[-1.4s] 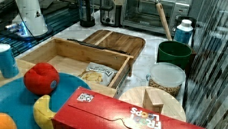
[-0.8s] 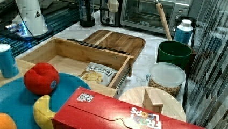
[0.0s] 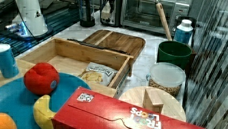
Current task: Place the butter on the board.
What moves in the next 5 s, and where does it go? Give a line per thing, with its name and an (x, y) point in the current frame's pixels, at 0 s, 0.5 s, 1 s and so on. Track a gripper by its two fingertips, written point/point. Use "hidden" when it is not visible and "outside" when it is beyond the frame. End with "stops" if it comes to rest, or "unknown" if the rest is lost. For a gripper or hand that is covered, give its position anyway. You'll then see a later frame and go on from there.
pale wooden butter block: (106, 11) (103, 17) (101, 21) (103, 25) (104, 29) (105, 32) (104, 33) (104, 35) stops
black robot gripper: (103, 7)/(112, 10) (100, 13)/(108, 15) (99, 18)/(106, 21) (100, 22)/(107, 25) (101, 26)/(108, 30) (102, 29)/(109, 33) (100, 28)/(110, 32) (99, 27)/(111, 31) (97, 26)/(113, 31) stops

